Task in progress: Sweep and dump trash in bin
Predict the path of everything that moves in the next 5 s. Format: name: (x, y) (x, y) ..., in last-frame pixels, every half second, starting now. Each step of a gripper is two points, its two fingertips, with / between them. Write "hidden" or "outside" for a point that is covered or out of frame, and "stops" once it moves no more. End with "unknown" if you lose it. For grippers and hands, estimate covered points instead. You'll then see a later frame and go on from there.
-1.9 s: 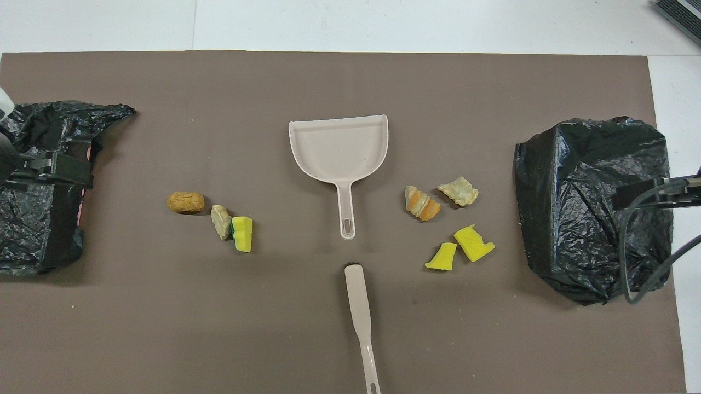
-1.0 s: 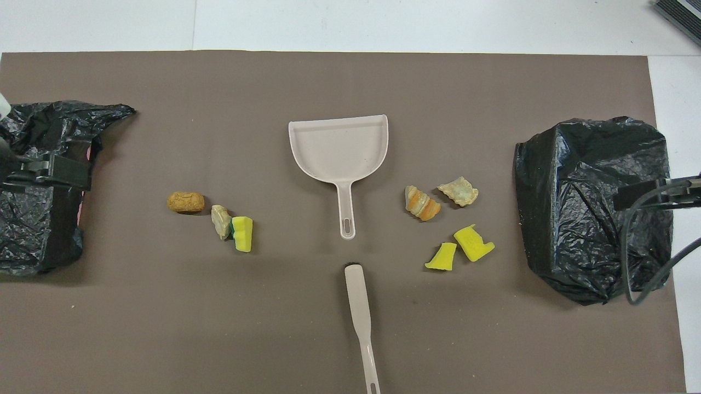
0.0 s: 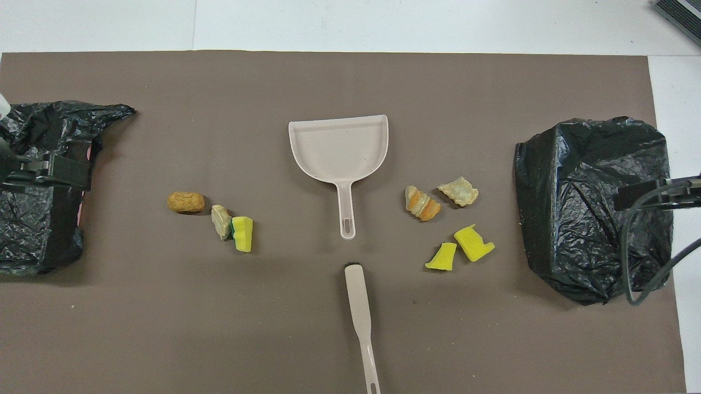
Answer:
robot's left gripper: (83, 182)/(19, 185) (94, 183)/(31, 184) (188, 219)/(128, 212) (282, 265)/(226, 259) (354, 313)/(305, 310) (380, 334)/(337, 331) (382, 351)/(339, 350) (384, 356)/(344, 357) (385, 359)/(348, 360) (387, 364)/(350, 365) (380, 367)/(358, 367)
robot's right gripper: (684, 199)/(620, 201) (684, 199)/(620, 201) (684, 199)/(620, 201) (687, 201)/(622, 203) (680, 204)/(616, 207) (680, 215)/(616, 218) stops

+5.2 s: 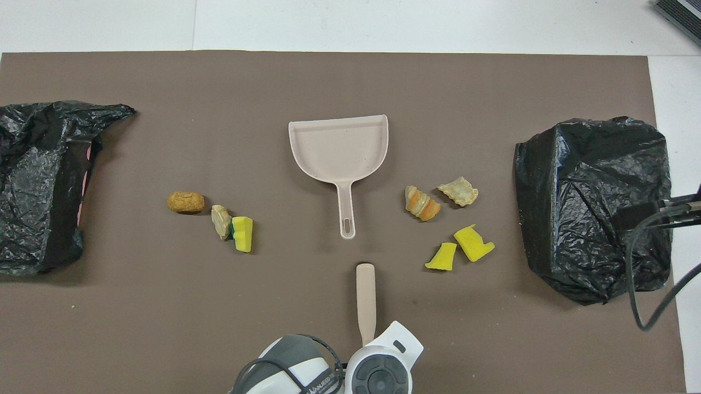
beige dustpan: (340, 160) (340, 160) (340, 160) (340, 160) (340, 160) (340, 160) (339, 159) (339, 154) (342, 147) (347, 183) (343, 217)
beige hand brush: (367, 331) (348, 325) (285, 277) (240, 231) (166, 207) (136, 203) (146, 221) (176, 236) (195, 242) (191, 246) (199, 252)
brown nugget: (186, 201) (186, 201) (186, 201) hidden (186, 201) (186, 201) (192, 202) (206, 201) (222, 198) stops
robot's left gripper: (375, 366)/(363, 366) (354, 358)/(342, 360) (301, 309)/(289, 311) (242, 255)/(229, 259) (171, 238)/(158, 240) (133, 245)/(121, 246) (155, 264)/(143, 263) (175, 269)/(163, 268) (196, 275)/(184, 275) (196, 279)/(184, 280) (208, 286)/(196, 287)
robot's right gripper: (682, 214)/(619, 221) (677, 214)/(614, 222) (653, 214)/(591, 224) (519, 191)/(467, 200) (422, 193)/(378, 199) (368, 214)/(327, 220) (363, 211)/(332, 215) (354, 211)/(340, 213) (384, 193)/(372, 200) (411, 209)/(403, 222) (403, 235)/(400, 249)

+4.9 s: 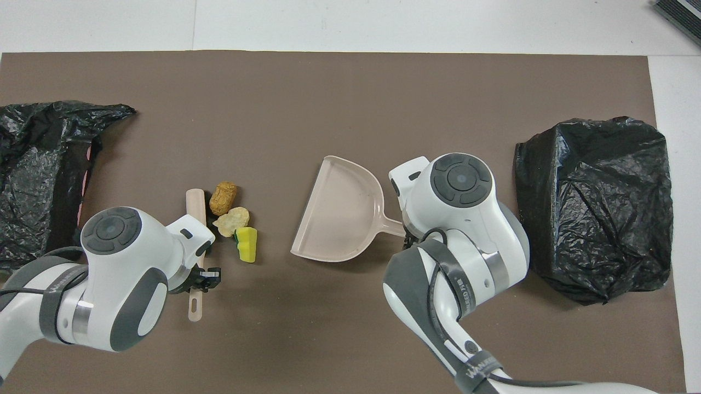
beige dustpan: (346, 213) (323, 238) (323, 238) (322, 237) (321, 236) (321, 236) (321, 236) (321, 235) (404, 215) (584, 183) (647, 198)
beige hand brush: (196, 252) (218, 255) (249, 263) (253, 248) (248, 223) (236, 221) (246, 227) (242, 230) (252, 240) (285, 269) (313, 303)
brown nugget: (222, 198) (237, 195) (264, 194) (270, 193) (272, 193) (271, 193) (286, 198) (320, 210) (410, 192) (591, 157) (642, 173)
pale rounded food scrap: (230, 221) (246, 224) (273, 232) (300, 233) (328, 234) (328, 234) (328, 234) (330, 234) (414, 217) (595, 186) (651, 202)
yellow-green sponge piece: (246, 244) (252, 252) (268, 262) (290, 264) (315, 267) (315, 268) (315, 268) (315, 266) (395, 248) (571, 219) (635, 234)
robot's left gripper: (206, 285)/(194, 286) (226, 287)/(214, 288) (284, 306)/(272, 305) (296, 289)/(284, 289) (230, 249)/(218, 249) (242, 263)/(231, 261) (254, 280)/(244, 275) (222, 262)/(211, 260) (232, 267)/(220, 266) (294, 303)/(282, 303) (323, 345)/(311, 346)
robot's right gripper: (408, 231)/(404, 244) (388, 246)/(385, 259) (383, 248)/(380, 261) (383, 248)/(380, 261) (383, 248)/(380, 261) (383, 248)/(380, 262) (383, 248)/(379, 262) (397, 237)/(393, 250) (511, 213)/(505, 228) (680, 214)/(674, 229) outside

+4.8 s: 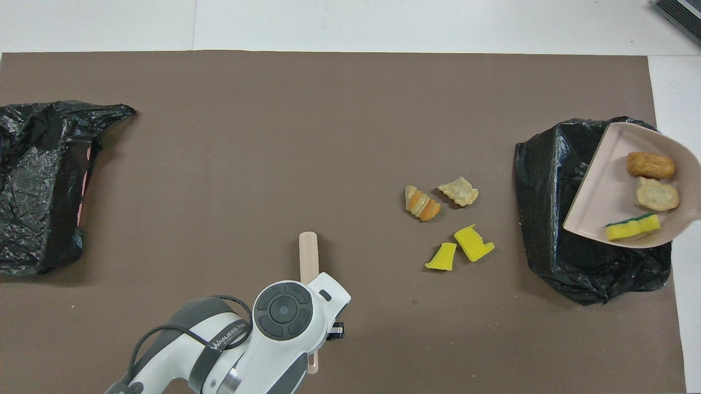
beige dustpan: (644, 190) (652, 209) (658, 210) (661, 208) (646, 207) (518, 207) (382, 164) (327, 157) (315, 150) stops
brown nugget: (651, 165) (631, 184) (599, 198) (586, 188) (580, 170) hidden (577, 173) stops
pale rounded food scrap: (656, 194) (645, 212) (608, 240) (601, 244) (603, 240) hidden (608, 244) stops
yellow-green sponge piece: (632, 227) (639, 243) (628, 245) (613, 249) (599, 254) hidden (577, 250) stops
robot's left gripper: (317, 332)/(305, 333) (328, 333)/(303, 336) (289, 261)/(248, 269) (219, 201)/(175, 206) (135, 191)/(83, 189) (108, 196)/(49, 192) (102, 195)/(43, 193) (108, 194)/(49, 195) (113, 194)/(53, 195) (119, 188)/(60, 188) (139, 179)/(81, 178)
robot's right gripper: outside outside outside outside outside (585, 250)/(569, 263) (403, 232)/(387, 236) (331, 211)/(317, 212) (323, 203)/(309, 203) (326, 207)/(313, 207) (342, 201)/(312, 201)

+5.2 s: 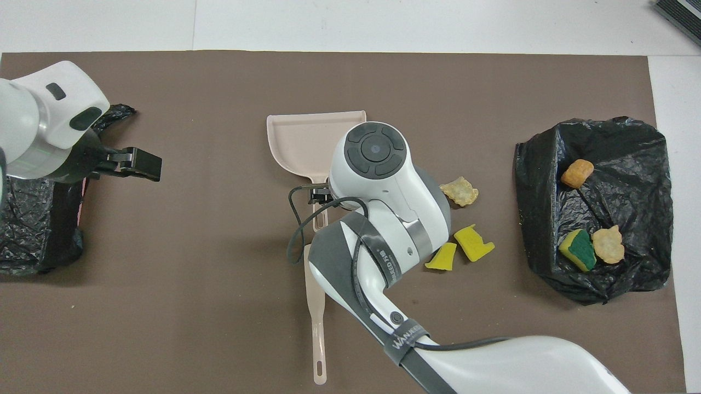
beige dustpan: (317, 153) (317, 153) (317, 153) (317, 153) (317, 153) (316, 152) (305, 139) (287, 124) (276, 131) (287, 157) (304, 188)
beige hand brush: (315, 310) (315, 310) (315, 310) (315, 310) (315, 310) (315, 310) (314, 311) (315, 311) (361, 294) (446, 260) (482, 226)
robot's left gripper: (159, 171)/(102, 169) (230, 163)/(181, 161) (306, 183)/(263, 180) (332, 192)/(290, 190) (338, 201)/(300, 199) (324, 204)/(310, 204) (303, 185)/(289, 185) (261, 173)/(247, 169) (233, 179)/(222, 171) (224, 189)/(218, 177) (239, 216)/(235, 203)
robot's right gripper: (370, 201)/(326, 202) (389, 286)/(338, 295) (364, 327)/(316, 338) (345, 335)/(302, 348) (339, 338)/(298, 351) (338, 337)/(301, 350) (325, 341)/(314, 345) (328, 338)/(316, 342) (374, 334)/(360, 337) (469, 289)/(455, 290) (499, 250)/(486, 251)

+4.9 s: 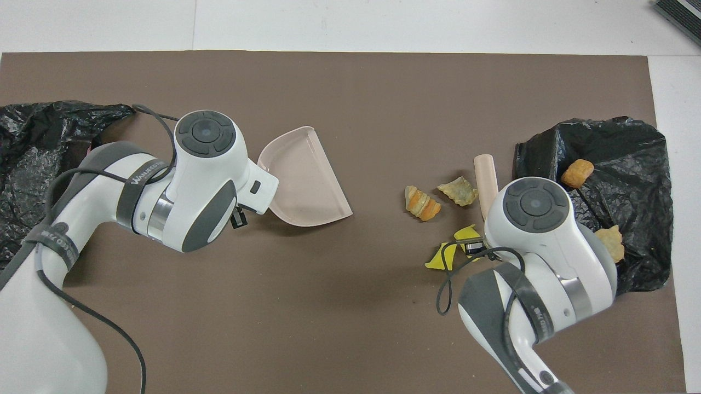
beige dustpan: (297, 181) (321, 207) (326, 218) (331, 219) (333, 233) (335, 239) (337, 242) (336, 248) (336, 248) (332, 237) (329, 233)
beige hand brush: (493, 222) (456, 236) (406, 244) (402, 232) (470, 273) (488, 288) (456, 292) (399, 295) (403, 292) (426, 283) (429, 281)
orange striped bread piece: (422, 204) (414, 207) (373, 219) (340, 236) (332, 252) (334, 257) (336, 260) (335, 265) (335, 267) (330, 257) (328, 253)
pale ridged food scrap: (459, 192) (439, 199) (392, 204) (352, 207) (345, 222) (347, 228) (348, 232) (347, 234) (343, 235) (336, 224) (334, 220)
L-shaped yellow sponge piece: (472, 242) hidden hidden hidden (452, 234) (452, 234) (431, 240) (378, 235) (367, 238) (360, 227) (357, 224)
small yellow sponge wedge: (442, 257) (438, 266) hidden hidden (438, 266) (438, 266) (428, 275) (381, 280) (358, 288) (352, 277) (351, 273)
robot's left gripper: (234, 210)/(230, 197) (256, 230)/(253, 216) (265, 243)/(262, 229) (272, 242)/(269, 228) (268, 246)/(267, 232) (271, 254)/(270, 240) (272, 259)/(270, 245) (272, 263)/(270, 249) (272, 263)/(271, 249) (266, 253)/(264, 240) (237, 220)/(235, 206)
robot's right gripper: (504, 250)/(491, 251) (472, 262)/(460, 263) (407, 276)/(396, 276) (392, 268)/(380, 267) (485, 312)/(471, 312) (499, 324)/(486, 324) (439, 328)/(427, 328) (394, 330)/(382, 329) (402, 334)/(389, 333) (444, 320)/(430, 321) (443, 322)/(429, 323)

